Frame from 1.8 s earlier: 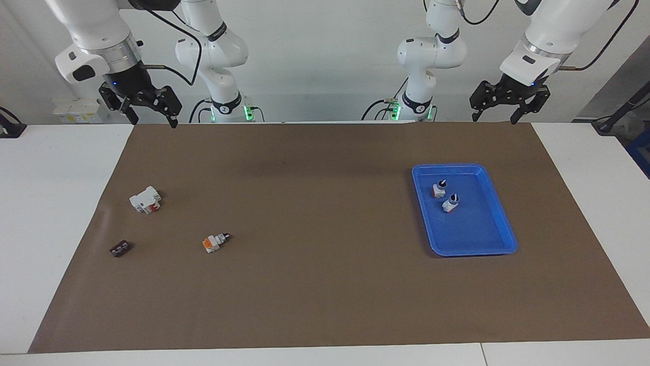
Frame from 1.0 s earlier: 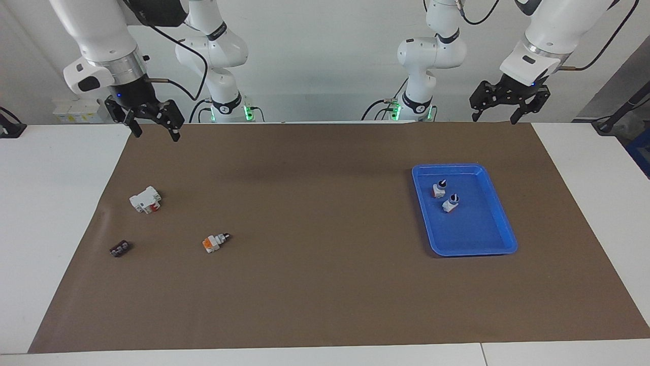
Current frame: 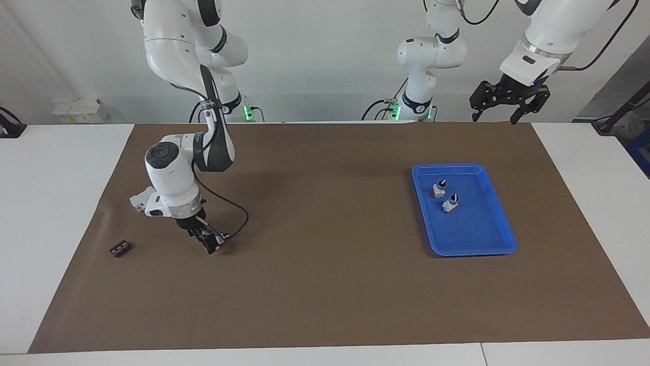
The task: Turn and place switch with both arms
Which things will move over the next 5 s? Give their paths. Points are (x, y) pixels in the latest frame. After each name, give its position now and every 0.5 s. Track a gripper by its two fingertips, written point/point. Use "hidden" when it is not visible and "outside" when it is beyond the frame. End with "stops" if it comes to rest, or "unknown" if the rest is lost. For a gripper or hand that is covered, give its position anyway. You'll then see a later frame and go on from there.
white and orange rotary switch: (215, 242) (217, 240) (222, 234) (256, 214) (297, 189) (354, 155) (385, 140) (403, 134) stops
robot's left gripper: (476, 119)/(512, 121) (476, 119)/(512, 121) (476, 119)/(512, 121) (476, 118)/(512, 121) (472, 117)/(508, 120) (452, 116)/(484, 123) (423, 114)/(449, 127) (409, 103)/(427, 119) (411, 101)/(428, 116) (407, 107)/(426, 122) (410, 117)/(428, 128)
robot's right gripper: (192, 238)/(209, 254) (197, 241)/(211, 256) (208, 244)/(215, 251) (237, 226)/(243, 234) (300, 194)/(304, 204) (347, 161)/(352, 171) (377, 151)/(381, 160) (401, 140)/(404, 150) stops

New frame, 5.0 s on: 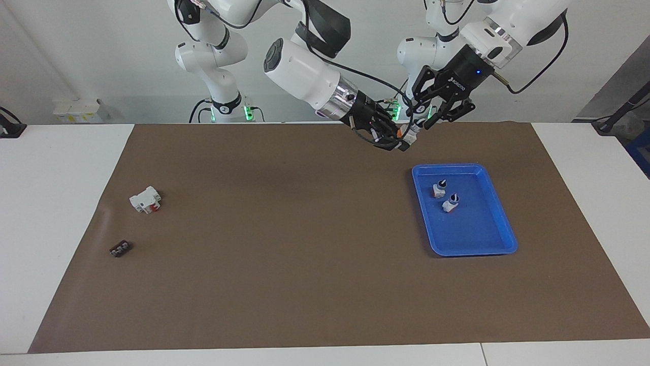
robot's left gripper: (411, 117)/(428, 129) (413, 117)/(430, 128) (413, 119)/(426, 128) (417, 121)/(425, 126) (418, 120)/(424, 124) (420, 121)/(423, 122) (419, 121)/(420, 120) (417, 120)/(417, 118) (417, 121)/(416, 118) (414, 120)/(414, 118) (421, 124)/(421, 122)
robot's right gripper: (405, 139)/(407, 149) (405, 139)/(407, 149) (405, 139)/(407, 149) (405, 139)/(408, 149) (405, 138)/(408, 148) (405, 138)/(408, 148) (403, 137)/(406, 147) (400, 137)/(403, 147) (400, 137)/(403, 147) (399, 136)/(403, 149) (385, 136)/(392, 157)

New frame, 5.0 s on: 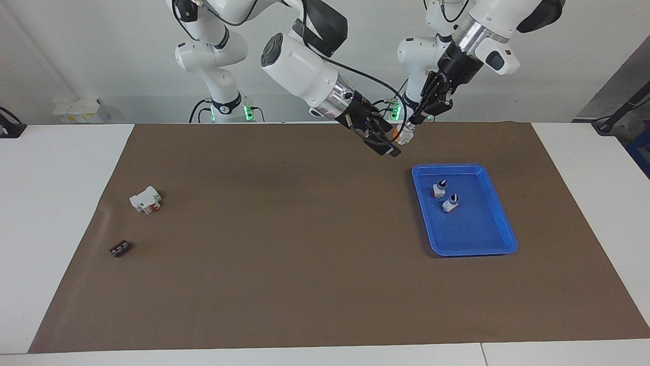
white and orange rotary switch: (404, 133) (430, 145) (462, 150) (459, 167) (457, 183) (456, 192) stops
robot's left gripper: (420, 123)/(419, 121) (438, 136)/(438, 134) (472, 143)/(473, 141) (468, 163)/(469, 162) (463, 184)/(465, 183) (461, 188)/(463, 187) (455, 186)/(474, 182) (470, 174)/(503, 177) (470, 153)/(509, 157) (467, 125)/(504, 132) (470, 119)/(506, 125)
robot's right gripper: (387, 135)/(394, 157) (339, 131)/(356, 143) (254, 137)/(282, 145) (164, 137)/(201, 139) (142, 130)/(181, 131) (140, 129)/(178, 131) (137, 128)/(176, 130) (138, 128)/(175, 130) (128, 128)/(165, 131) stops

